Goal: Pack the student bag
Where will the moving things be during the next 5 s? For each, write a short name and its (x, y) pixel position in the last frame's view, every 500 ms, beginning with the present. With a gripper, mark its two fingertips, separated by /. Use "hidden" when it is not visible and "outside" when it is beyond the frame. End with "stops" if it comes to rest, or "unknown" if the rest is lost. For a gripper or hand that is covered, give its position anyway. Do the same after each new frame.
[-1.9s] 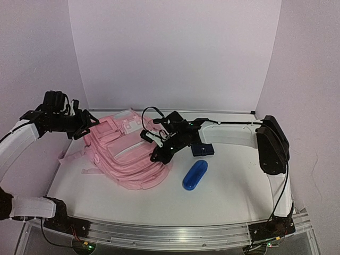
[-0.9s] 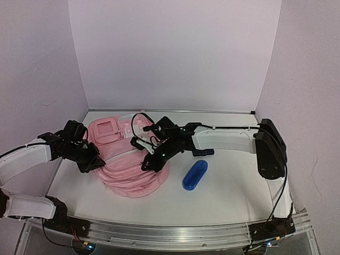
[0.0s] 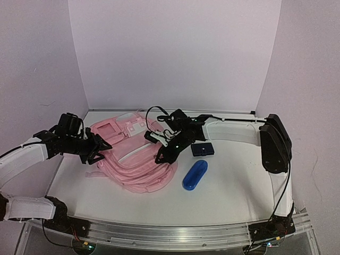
left gripper: (105, 157)/(112, 148) (111, 164)/(116, 156) (108, 164)/(111, 161) (104, 158)/(108, 155) (101, 148)/(109, 142) (100, 161)/(108, 151) (106, 168)/(114, 158) (104, 162)/(107, 159) (102, 158)/(104, 155) (99, 161)/(102, 158) (98, 165)/(105, 160)
right gripper: (155, 161)/(157, 164) (151, 164)/(152, 166) (156, 166)/(157, 168) (159, 154)/(161, 156) (141, 175)/(143, 177) (138, 177)/(140, 179) (137, 177)/(138, 179) (140, 175)/(142, 177) (145, 159)/(147, 161) (145, 169)/(147, 171) (152, 158)/(153, 160)

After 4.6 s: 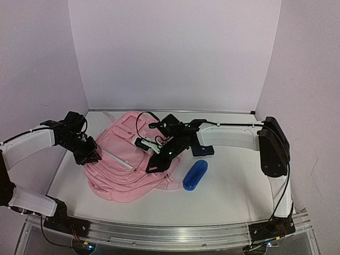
pink backpack: (130, 158) (131, 158) (133, 158) (135, 157) (141, 152) stops
left gripper: (99, 161)/(101, 159) (98, 166)/(106, 161) (96, 171)/(110, 163) (98, 174)/(114, 165) (105, 151)/(120, 145) (119, 137)/(135, 134) (130, 135)/(144, 132) (133, 137)/(142, 135) (135, 140)/(139, 138) (124, 150)/(131, 147) (120, 152)/(133, 149)
right gripper: (146, 171)/(147, 173) (154, 153)/(156, 155) (162, 135)/(164, 137) (167, 134)/(169, 135) (172, 153)/(175, 155) (179, 146)/(182, 148) (181, 139)/(184, 141) (179, 143)/(181, 145) (177, 147)/(179, 149) (181, 147)/(183, 150) (203, 146)/(205, 148)

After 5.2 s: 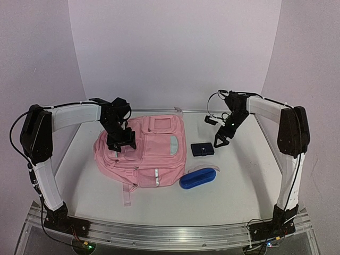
dark navy wallet: (202, 149) (202, 149) (203, 142) (203, 134) (191, 123) (183, 119) (180, 121) (156, 129) (138, 135) (130, 137) (129, 139)
left gripper: (120, 152)/(135, 149) (119, 152)/(138, 148) (123, 137)/(141, 131) (127, 122)/(144, 114) (154, 120)/(167, 110) (169, 120)/(177, 110) (170, 121)/(173, 115) (148, 129)/(152, 124) (131, 136)/(135, 131) (123, 137)/(128, 132) (123, 139)/(127, 135)
right gripper: (214, 146)/(216, 148) (210, 146)/(212, 154) (211, 138)/(212, 148) (211, 131)/(212, 142) (199, 121)/(200, 133) (191, 117)/(192, 129) (188, 117)/(190, 130) (174, 129)/(175, 135) (166, 141)/(168, 143) (173, 146)/(175, 148) (174, 145)/(175, 147)

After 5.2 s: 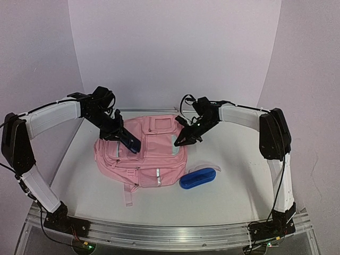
dark navy wallet: (129, 140) (135, 143) (142, 143) (141, 142) (142, 141) (144, 139) (143, 142) (141, 145) (142, 145) (140, 148) (143, 146)
left gripper: (123, 140)/(127, 135) (132, 140)/(137, 138) (140, 143)/(146, 141) (136, 145)/(141, 139) (136, 144)/(140, 137) (138, 142)/(143, 135) (136, 145)/(141, 139) (135, 149)/(139, 142) (136, 148)/(141, 142) (137, 152)/(141, 145) (142, 151)/(146, 144)

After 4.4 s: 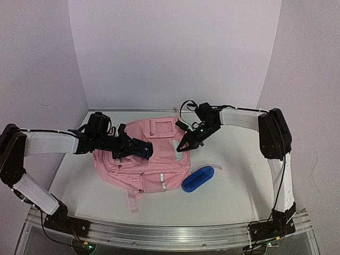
left gripper: (135, 152)/(139, 145) (140, 151)/(144, 144) (147, 151)/(151, 145) (149, 154)/(154, 148) (146, 157)/(152, 151) (149, 158)/(155, 153) (147, 152)/(156, 146) (144, 149)/(151, 141) (150, 145)/(158, 138) (153, 141)/(158, 135) (130, 137)/(137, 129)

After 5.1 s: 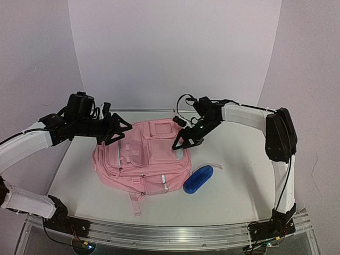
pink backpack: (143, 157) (131, 159) (129, 159) (129, 159) (129, 159) (129, 159) (129, 159) (129, 159) (132, 156) (134, 153) (135, 153)
left gripper: (125, 136)/(132, 127) (120, 159)/(129, 152) (125, 151)/(129, 148) (132, 149)/(134, 147) (120, 152)/(128, 148) (109, 152)/(120, 146) (113, 153)/(121, 150) (125, 151)/(129, 149) (136, 150)/(144, 145) (144, 151)/(155, 145) (123, 168)/(137, 161)
right gripper: (172, 148)/(174, 150) (157, 150)/(159, 152) (158, 153)/(160, 156) (159, 154)/(160, 156) (168, 145)/(170, 147) (150, 131)/(152, 134) (137, 151)/(138, 154) (136, 150)/(138, 152) (153, 141)/(159, 143) (168, 134)/(177, 137) (169, 144)/(174, 146)

